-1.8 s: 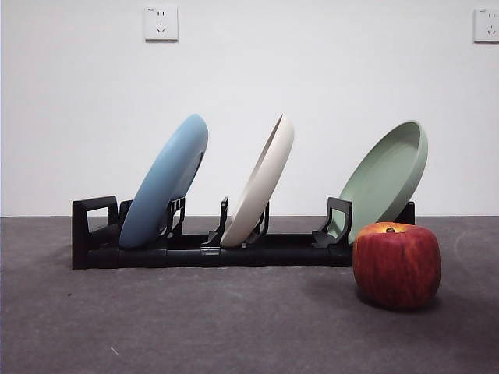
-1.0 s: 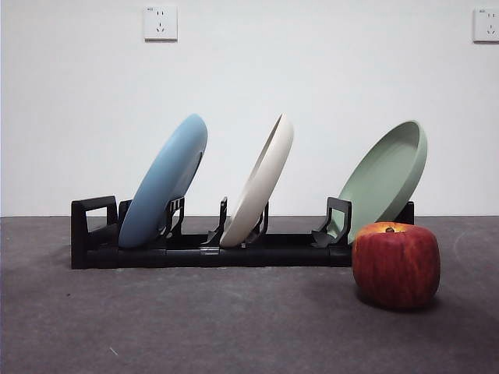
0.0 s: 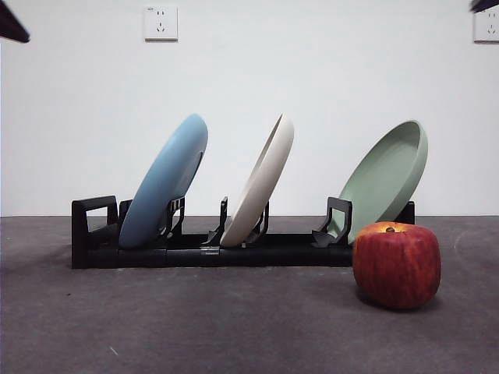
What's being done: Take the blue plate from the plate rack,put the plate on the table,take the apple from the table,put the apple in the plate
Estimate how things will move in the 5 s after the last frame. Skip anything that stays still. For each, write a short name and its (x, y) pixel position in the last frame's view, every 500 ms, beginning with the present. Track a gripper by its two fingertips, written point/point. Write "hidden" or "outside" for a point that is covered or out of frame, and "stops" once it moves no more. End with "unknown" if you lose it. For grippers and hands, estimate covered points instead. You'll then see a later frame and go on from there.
blue plate: (164, 181) (164, 181) (164, 181) (164, 181) (170, 162) (142, 38) (103, 15) (130, 180) (157, 281) (166, 301) (166, 301)
left gripper: (26, 42)/(30, 37) (89, 71)/(104, 58) (148, 107)/(175, 89) (174, 128)/(200, 116) (194, 108)/(205, 106) outside outside (207, 245)/(214, 253) (224, 281)/(234, 291) (225, 148)/(276, 150) outside
right gripper: (469, 5)/(473, 12) (442, 25)/(466, 46) (429, 44)/(468, 74) (434, 49)/(473, 79) (434, 50)/(474, 80) (435, 51)/(475, 81) (435, 51)/(475, 81) (438, 55)/(479, 85) (440, 56)/(481, 87) (410, 59)/(473, 98) (370, 163)/(453, 182)

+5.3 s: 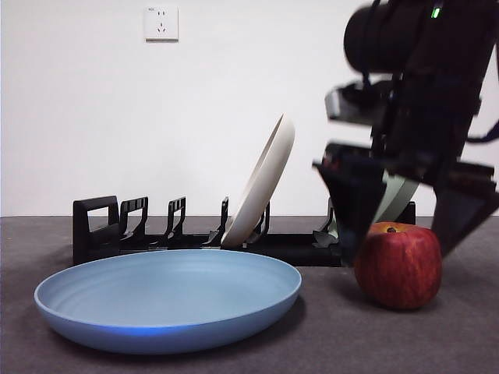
red apple: (397, 265) (337, 212) (210, 170) (182, 253) (175, 263) (169, 264) stops
left gripper: outside outside outside outside outside outside outside (134, 34)/(139, 27) (136, 90)/(143, 82) (63, 41)/(69, 34) outside
right gripper: (349, 265)/(438, 259) (297, 221)/(378, 216) (167, 175)/(250, 180) (139, 267)/(223, 259) (141, 216)/(229, 222) (188, 110)/(267, 133) (359, 31)/(380, 36) (384, 68)/(388, 74) (380, 106)/(385, 113) stops

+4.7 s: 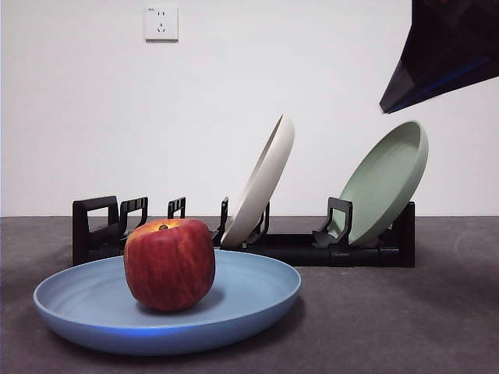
right gripper: (380, 106)/(384, 113) (380, 106)/(384, 113) (380, 106)/(384, 113) (424, 77)/(428, 84) outside outside outside outside outside outside outside

